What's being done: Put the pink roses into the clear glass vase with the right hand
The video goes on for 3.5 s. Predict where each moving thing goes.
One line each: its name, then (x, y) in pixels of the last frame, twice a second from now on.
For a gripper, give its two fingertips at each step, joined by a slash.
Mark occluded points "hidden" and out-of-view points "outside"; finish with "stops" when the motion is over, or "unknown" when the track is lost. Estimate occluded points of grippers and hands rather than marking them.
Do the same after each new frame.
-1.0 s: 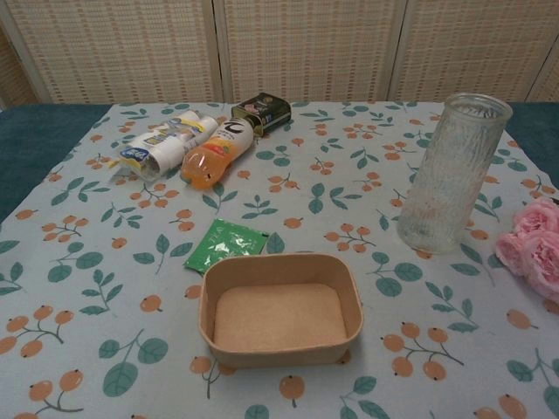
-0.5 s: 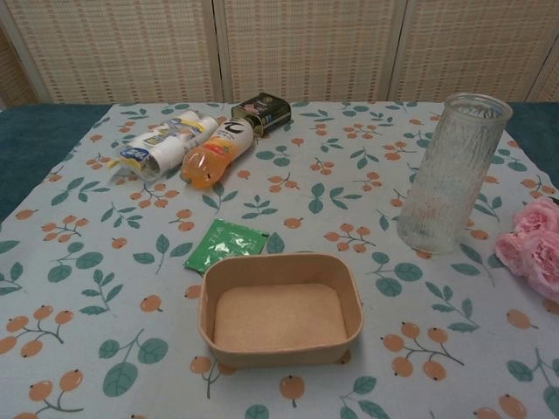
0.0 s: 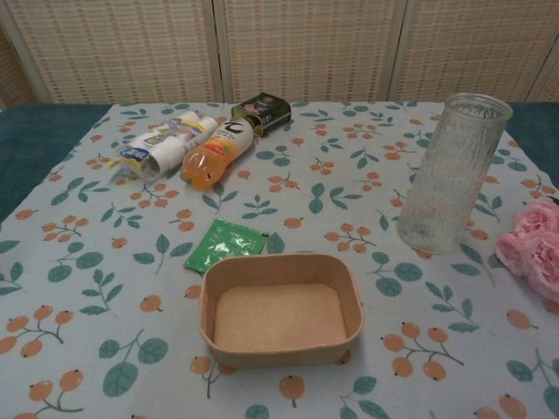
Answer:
pink rose bouquet: (536, 247) (534, 249) (529, 242) (527, 112) (511, 27) (490, 23) (494, 44) (493, 61)
right black gripper: outside outside outside outside outside outside (499, 45)/(496, 39) (493, 86)/(491, 79)

